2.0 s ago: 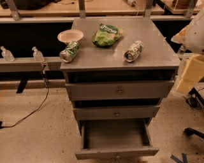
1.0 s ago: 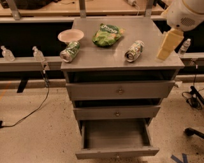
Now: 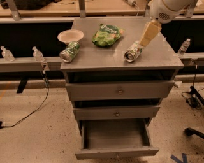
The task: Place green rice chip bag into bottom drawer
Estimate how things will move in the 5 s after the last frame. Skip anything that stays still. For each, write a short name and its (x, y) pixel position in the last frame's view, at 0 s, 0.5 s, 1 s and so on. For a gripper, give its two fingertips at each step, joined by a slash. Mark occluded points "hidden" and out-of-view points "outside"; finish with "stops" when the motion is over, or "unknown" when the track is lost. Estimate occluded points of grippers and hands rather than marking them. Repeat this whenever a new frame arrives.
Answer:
green rice chip bag: (107, 36) (107, 36) (107, 36) (107, 36) (106, 35) (106, 35) (105, 35) (107, 31) (111, 20) (117, 12) (124, 11)
robot gripper with yellow fingers: (139, 47)/(148, 4) (127, 45)/(136, 9) (115, 43)/(125, 14) (106, 43)/(116, 19) (104, 46)/(115, 23) (102, 48)/(114, 26) (102, 48)/(113, 28) (104, 41)/(109, 32) (110, 27)/(113, 21) (117, 16)/(118, 13) (124, 15)/(126, 11)

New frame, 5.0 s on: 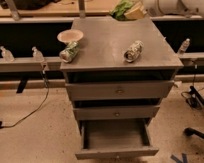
green rice chip bag: (124, 11) (125, 10) (130, 11) (137, 20) (146, 41) (150, 59) (147, 69) (131, 99) (118, 126) (117, 127) (116, 130)
robot gripper with yellow fingers: (124, 15)/(126, 11) (124, 13)/(126, 10) (130, 14)/(132, 10) (140, 22)/(141, 18) (151, 43)/(153, 39) (157, 61)/(158, 56) (152, 71)/(154, 65) (138, 100)/(140, 95) (125, 127)/(127, 123) (123, 127)/(125, 123) (120, 131)/(122, 127)

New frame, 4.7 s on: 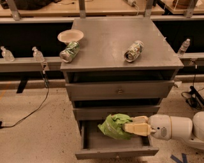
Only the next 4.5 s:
green rice chip bag: (117, 127) (115, 132) (114, 137) (118, 133) (124, 129) (126, 129) (127, 130) (127, 129) (127, 129) (127, 137)
robot gripper with yellow fingers: (123, 127)/(125, 123) (119, 132)/(121, 129) (116, 138)/(118, 134) (119, 134)/(121, 131) (124, 131)/(126, 128) (126, 131)/(127, 128) (127, 130)/(128, 128) (126, 130)/(128, 127) (126, 130)/(128, 127) (123, 135)/(135, 122)

